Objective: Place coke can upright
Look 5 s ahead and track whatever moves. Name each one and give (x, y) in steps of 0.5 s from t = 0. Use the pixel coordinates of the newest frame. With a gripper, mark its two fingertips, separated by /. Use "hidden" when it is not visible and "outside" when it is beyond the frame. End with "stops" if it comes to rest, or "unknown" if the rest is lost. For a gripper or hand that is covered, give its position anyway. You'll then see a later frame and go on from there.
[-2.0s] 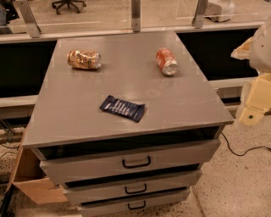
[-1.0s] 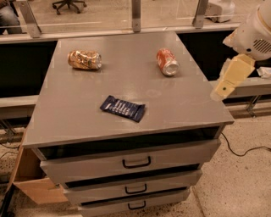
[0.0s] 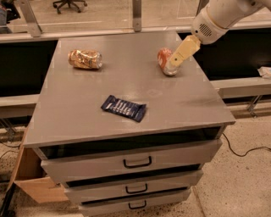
red Coca-Cola can: (167, 62) (167, 62) (167, 62) (167, 62) (168, 62) (168, 62) (170, 61) (169, 57) (168, 53) (162, 49) (160, 44)
robot gripper: (169, 67)/(193, 32) (160, 64)/(189, 35) (152, 60)/(186, 37) (148, 58)/(183, 41) (150, 61)/(183, 46) (152, 64)/(182, 50) (158, 64)/(178, 56) (156, 59)/(175, 50) (154, 53)/(170, 43) (149, 47)/(162, 37) (147, 43)/(158, 33)

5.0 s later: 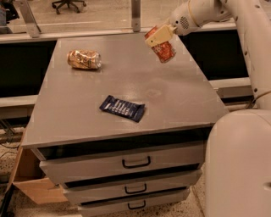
red Coca-Cola can: (160, 44) (163, 45) (165, 46) (167, 48) (168, 50) (173, 56) (175, 59) (175, 62) (177, 67) (179, 72) (179, 74)
robot gripper: (147, 43)/(158, 33) (150, 44)/(161, 32) (154, 46)/(163, 32) (156, 48)/(165, 32) (158, 52)/(166, 34) (165, 57)/(172, 39) (169, 60)/(175, 42) (170, 63)/(177, 46) (172, 67)/(178, 50) (176, 76)/(178, 52) (189, 82)/(186, 46)

